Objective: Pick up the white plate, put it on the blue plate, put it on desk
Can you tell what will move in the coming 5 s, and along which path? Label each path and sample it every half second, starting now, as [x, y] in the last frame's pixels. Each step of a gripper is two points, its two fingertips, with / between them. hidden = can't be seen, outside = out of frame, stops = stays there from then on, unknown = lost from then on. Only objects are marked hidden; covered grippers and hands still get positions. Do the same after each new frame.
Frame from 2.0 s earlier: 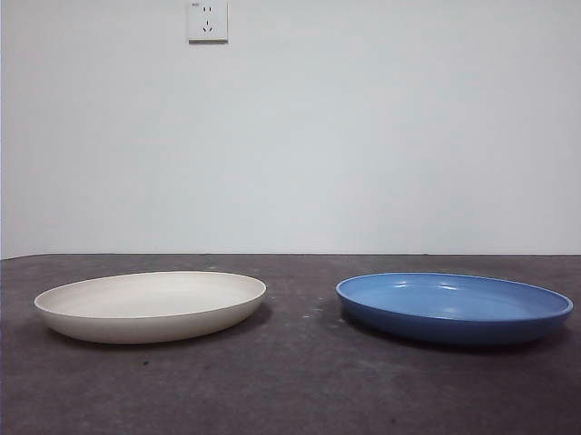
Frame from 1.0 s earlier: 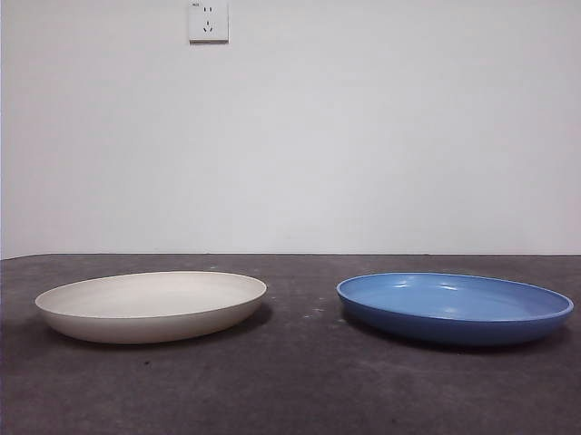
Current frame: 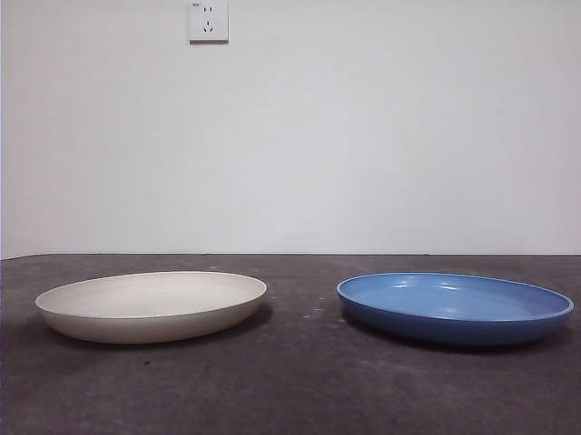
white plate: [151, 307] [151, 307] [151, 307] [151, 307] [151, 307] [151, 307] [163, 307] [169, 281] [224, 165] [332, 157] [405, 217]
left gripper: outside outside [9, 169]/[70, 140] [31, 219]/[90, 195] [47, 274]/[106, 255] [51, 299]/[110, 286] [73, 299]/[81, 299] [80, 264]/[88, 264] [131, 162]/[138, 161] [233, 156]/[240, 155] [300, 211]/[307, 209]

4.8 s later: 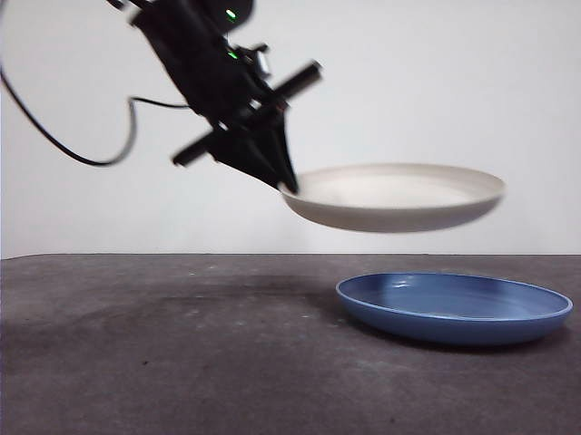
white plate: [392, 198] [426, 250] [449, 287] [450, 295] stops
left gripper: [290, 194]/[297, 192] [319, 241]/[326, 239] [337, 272]/[359, 265] [313, 217]/[360, 198] [201, 24]/[244, 0] outside outside outside outside outside outside
right gripper: outside outside outside outside outside outside outside [544, 176]/[579, 199] [528, 226]/[579, 247] [516, 281]/[573, 298] [532, 304]/[556, 311]

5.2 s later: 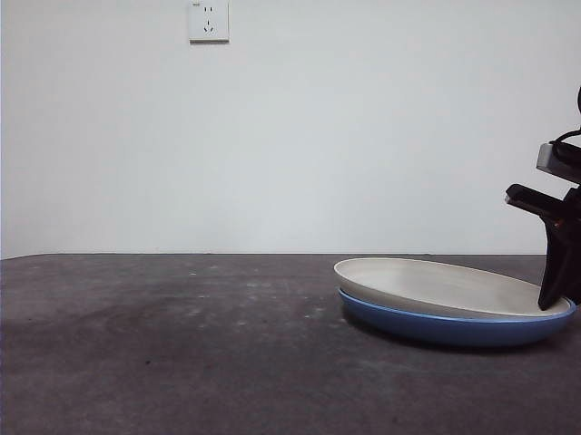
white plate: [450, 295] [449, 278] [421, 231] [357, 232] [310, 264] [284, 288] [293, 293] stops
blue plate: [457, 310] [456, 294] [425, 245] [362, 248] [316, 281] [289, 303] [297, 307] stops
right gripper: [542, 308]/[549, 312] [540, 277]/[547, 281] [510, 233]/[517, 237] [450, 234]/[457, 238] [405, 266]/[412, 269] [378, 289]/[385, 292] [385, 300]/[393, 303] [365, 264]/[415, 284] [383, 145]/[434, 173] [438, 52]/[489, 99] [516, 7]/[563, 72]

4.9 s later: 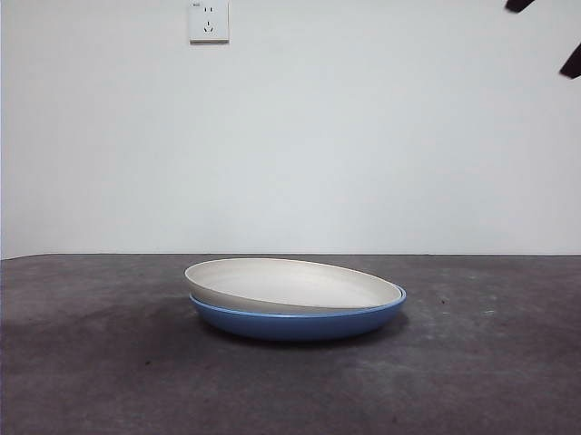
right gripper: [508, 9]/[562, 74] [545, 1]/[568, 62] [540, 24]/[547, 34] [530, 21]/[536, 28] stops

